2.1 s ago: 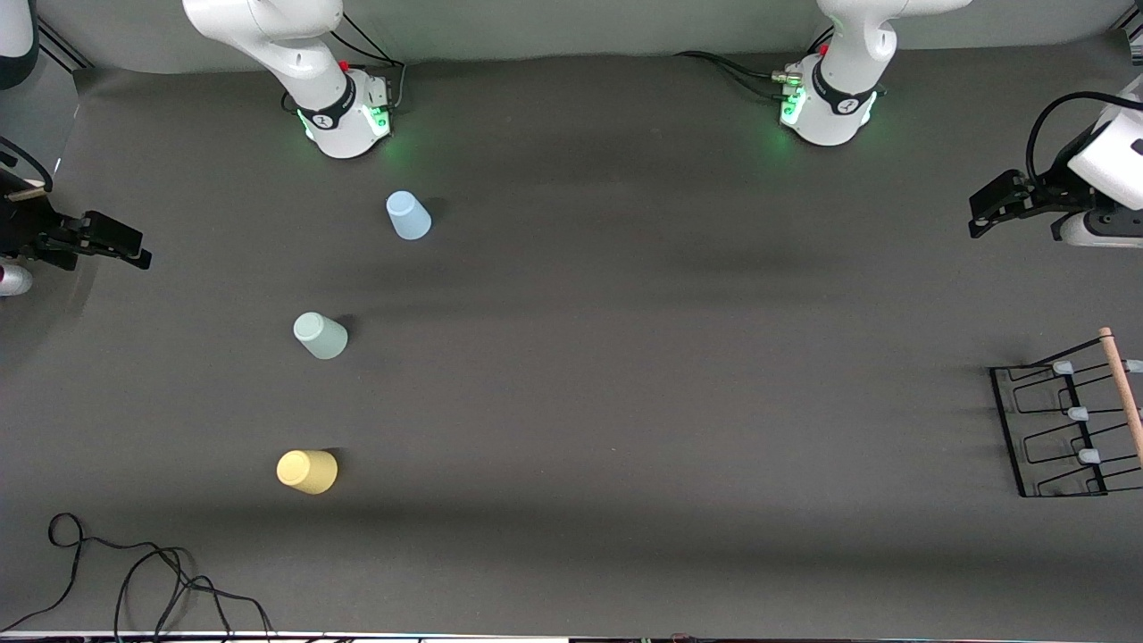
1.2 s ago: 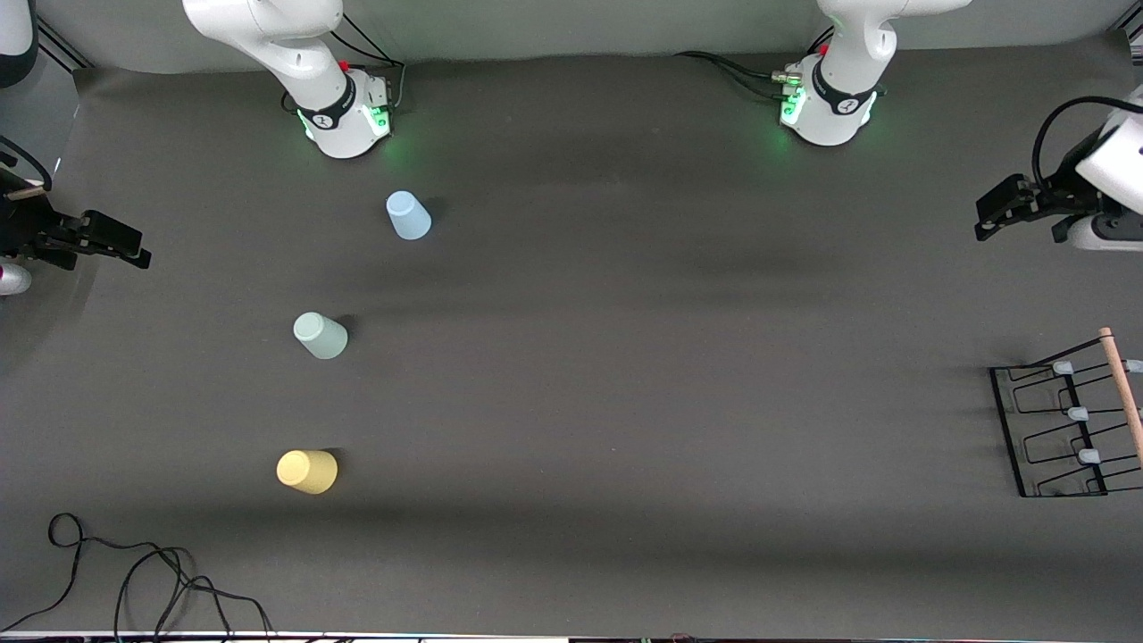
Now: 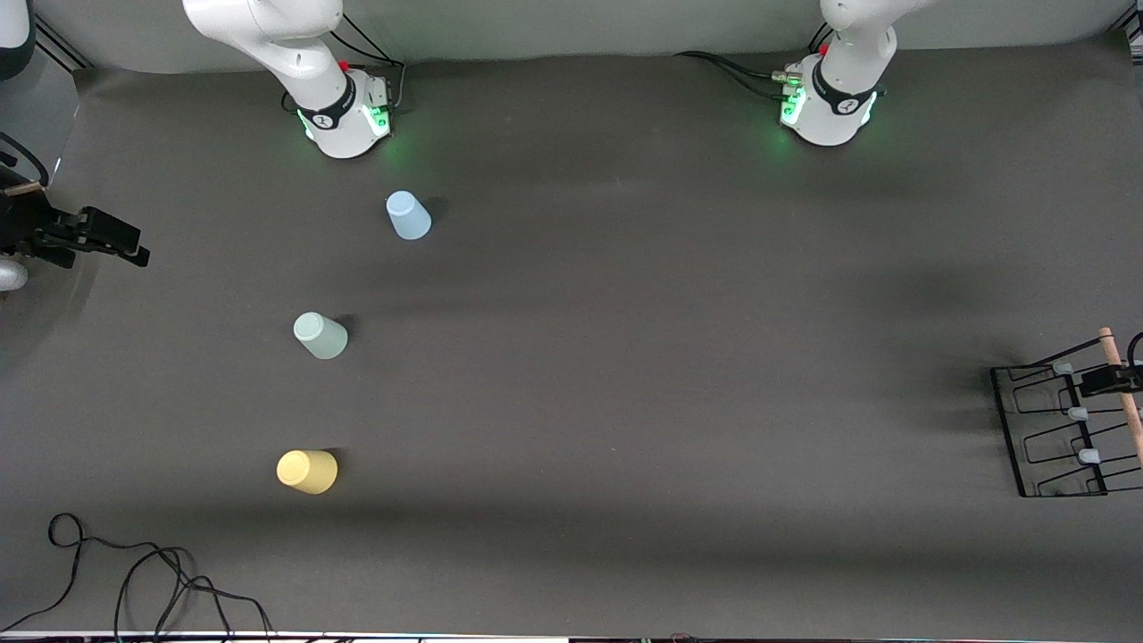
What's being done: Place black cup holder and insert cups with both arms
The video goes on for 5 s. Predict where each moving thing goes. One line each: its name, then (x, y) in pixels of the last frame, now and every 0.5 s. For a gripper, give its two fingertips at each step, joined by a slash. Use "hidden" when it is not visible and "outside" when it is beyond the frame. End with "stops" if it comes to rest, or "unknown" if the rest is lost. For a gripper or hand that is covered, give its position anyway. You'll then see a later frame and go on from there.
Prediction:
black wire cup holder with wooden handle: (1075, 420) (1075, 420) (1067, 415) (964, 403) (859, 392) (733, 366) (625, 340) (593, 330) stops
robot's left gripper: (1086, 389)/outside (1094, 400)/(1120, 402) (1099, 399)/(1110, 400) (1039, 392)/(1051, 393) (897, 379)/(908, 379) (736, 343)/(747, 343) (614, 302)/(624, 303) (589, 303)/(598, 304) (586, 304)/(595, 305) (582, 307)/(597, 307) (584, 316)/(637, 314)
robot's right gripper: (77, 262)/(145, 261) (77, 262)/(145, 261) (77, 262)/(145, 261) (77, 262)/(145, 261) (77, 262)/(146, 261) (78, 262)/(146, 261) (78, 262)/(146, 261) (78, 262)/(146, 261) (88, 263)/(157, 260) (145, 248)/(211, 241) (154, 256)/(215, 251)

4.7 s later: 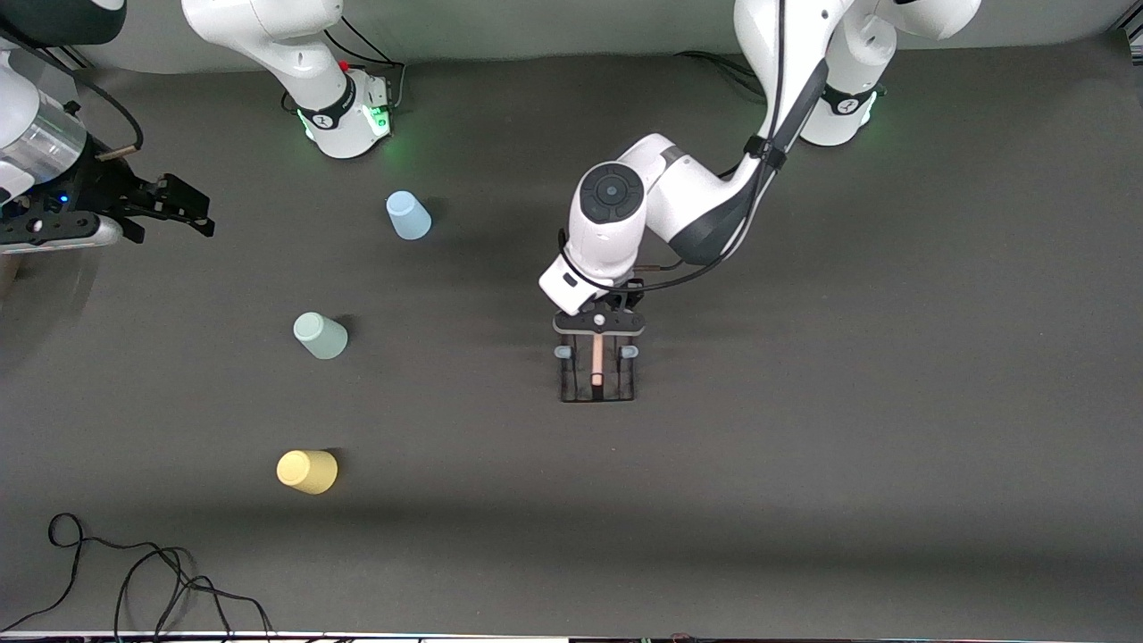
pale green cup: (320, 336) (320, 336) (320, 336) (320, 336) (314, 336) (265, 308) (296, 274) (442, 251) (551, 241) (565, 262) (568, 285)
robot's left gripper: (578, 309)/(610, 310) (602, 315)/(659, 309) (771, 325)/(837, 313) (898, 282)/(970, 279) (952, 238)/(1030, 240) (946, 240)/(1022, 243) (940, 243)/(1014, 246) (945, 247)/(1017, 249) stops
robot's right gripper: (146, 238)/(210, 232) (189, 285)/(246, 280) (268, 327)/(317, 322) (291, 331)/(337, 326) (296, 337)/(328, 333) (232, 307)/(270, 302) (256, 259)/(298, 264) (456, 211)/(488, 235) (533, 217)/(558, 245) (550, 242)/(574, 268) (554, 266)/(576, 291)

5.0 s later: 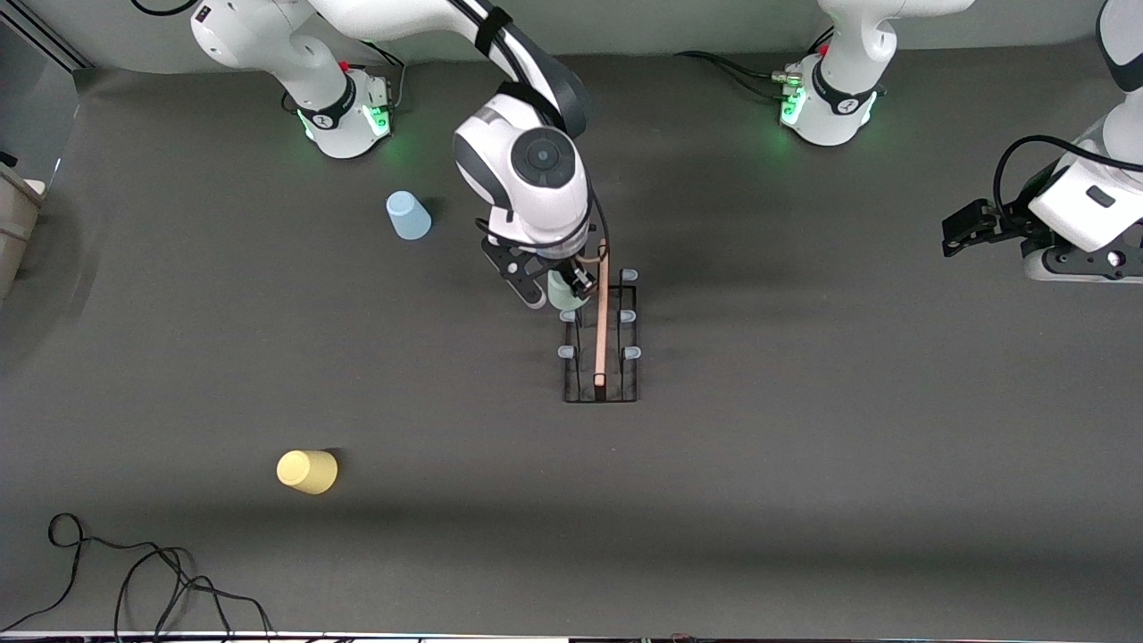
yellow cup: (307, 470) (307, 470) (307, 470) (307, 470) (307, 470) (307, 470) (306, 470) (303, 471) (306, 456) (359, 380) (411, 304)
robot's right gripper: (554, 266)/(576, 292) (548, 269)/(579, 306) (466, 259)/(511, 298) (252, 333)/(316, 348) (154, 401)/(220, 398) (225, 458)/(282, 453) (264, 471)/(315, 466) (276, 467)/(313, 464) (265, 460)/(301, 456) (234, 369)/(275, 367) (381, 283)/(418, 301)

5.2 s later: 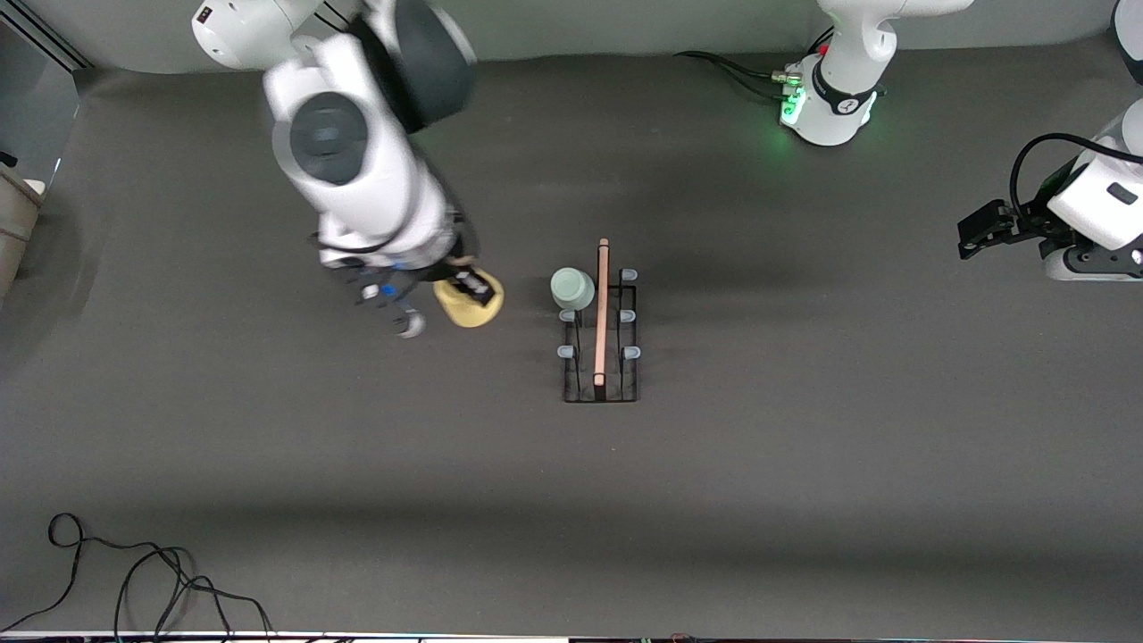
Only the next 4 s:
yellow cup: (468, 296) (543, 316) (556, 344) (564, 355) stops
robot's right gripper: (448, 272)/(480, 297) (533, 287)/(557, 318) (547, 320)/(569, 350) (557, 329)/(579, 358) (558, 341)/(579, 372) (552, 315)/(582, 360) (474, 239)/(524, 278) (297, 228)/(360, 248) (148, 246)/(214, 249)

